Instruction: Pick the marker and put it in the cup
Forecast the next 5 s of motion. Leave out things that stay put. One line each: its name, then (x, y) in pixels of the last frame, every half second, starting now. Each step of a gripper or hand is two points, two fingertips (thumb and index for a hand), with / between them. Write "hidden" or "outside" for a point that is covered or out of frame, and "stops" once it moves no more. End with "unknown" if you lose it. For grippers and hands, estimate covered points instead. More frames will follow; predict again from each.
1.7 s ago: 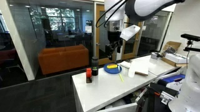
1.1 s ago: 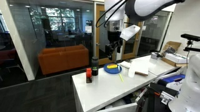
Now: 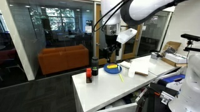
gripper: (116, 55)/(109, 62) (111, 61)/(103, 67) (114, 63)/(105, 67) (120, 66)/(111, 68) (125, 69)/(116, 70) (127, 70)/(118, 70) (125, 72)/(116, 72) (123, 75)/(115, 75) (128, 76)/(120, 76) stops

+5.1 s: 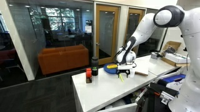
yellow marker: (121, 78) (121, 78) (121, 78) (121, 78) (121, 78) (122, 77) (122, 77) (122, 73) (123, 70) (125, 68) (129, 67)
gripper: (127, 77)/(119, 77) (127, 77)/(119, 77) (127, 77)/(119, 77) (126, 77)/(119, 78) (125, 78)/(120, 78) (122, 78)/(121, 78) (123, 77)/(121, 77) (122, 74)/(121, 74) (123, 70)/(122, 70) (126, 66)/(125, 66) (130, 65)/(129, 65)

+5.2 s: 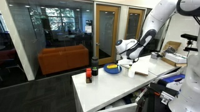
yellow marker: (130, 68) (131, 68) (131, 68) (131, 68) (132, 68) (132, 69) (132, 69) (132, 70) stops
hand on the left: outside outside outside outside (103, 49)/(104, 50) (80, 54)/(81, 54) (34, 62)/(34, 63) outside outside outside outside
hand on the right: outside outside outside outside outside (87, 59)/(88, 60) (64, 59)/(65, 60) outside outside outside outside

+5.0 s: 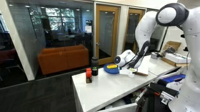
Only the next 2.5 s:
gripper: (133, 68)/(130, 68) (135, 68)/(127, 67) (134, 66)/(127, 66) (134, 65)/(126, 65) (131, 65)/(123, 66) (130, 65)/(123, 68)

